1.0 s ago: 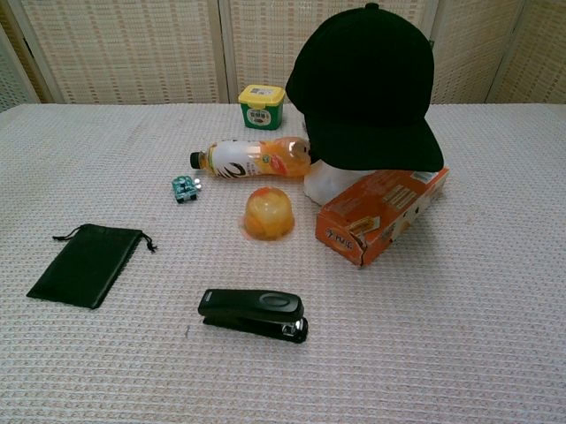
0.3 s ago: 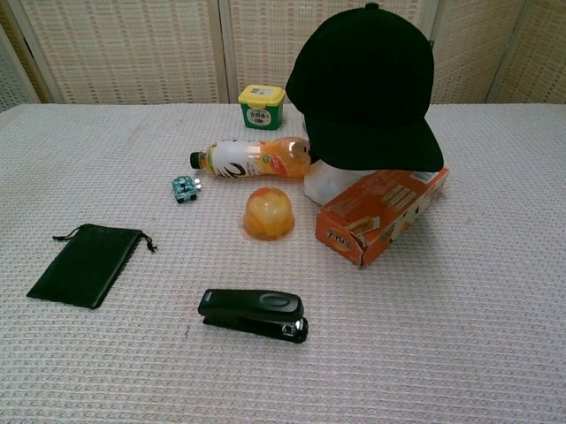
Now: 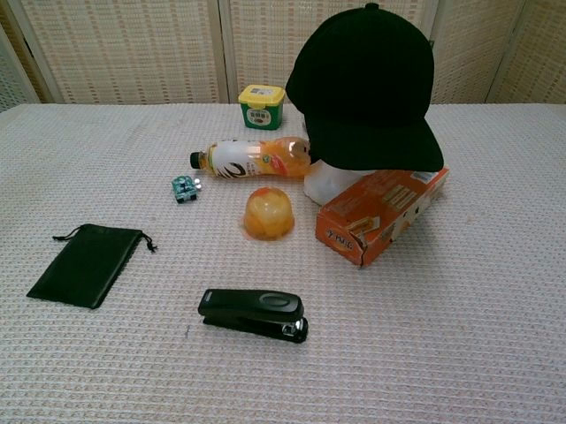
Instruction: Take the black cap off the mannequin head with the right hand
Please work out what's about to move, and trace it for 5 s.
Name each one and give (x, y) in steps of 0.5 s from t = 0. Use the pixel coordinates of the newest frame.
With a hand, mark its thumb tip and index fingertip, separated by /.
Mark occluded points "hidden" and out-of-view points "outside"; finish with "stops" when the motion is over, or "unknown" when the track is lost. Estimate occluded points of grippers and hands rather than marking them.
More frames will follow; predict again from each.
black baseball cap: (365, 90) (365, 90) (365, 90) (363, 89) (359, 86) (364, 62) (386, 42) (421, 37) (467, 59) (495, 110) (493, 140)
right robot hand: outside (538, 185)/(524, 117) (439, 182)/(434, 131) (413, 177)/(409, 133) (409, 159)/(406, 132) (432, 98)/(428, 88) (459, 49)/(456, 39) (474, 6)/(471, 0) outside outside (555, 111)/(551, 98)

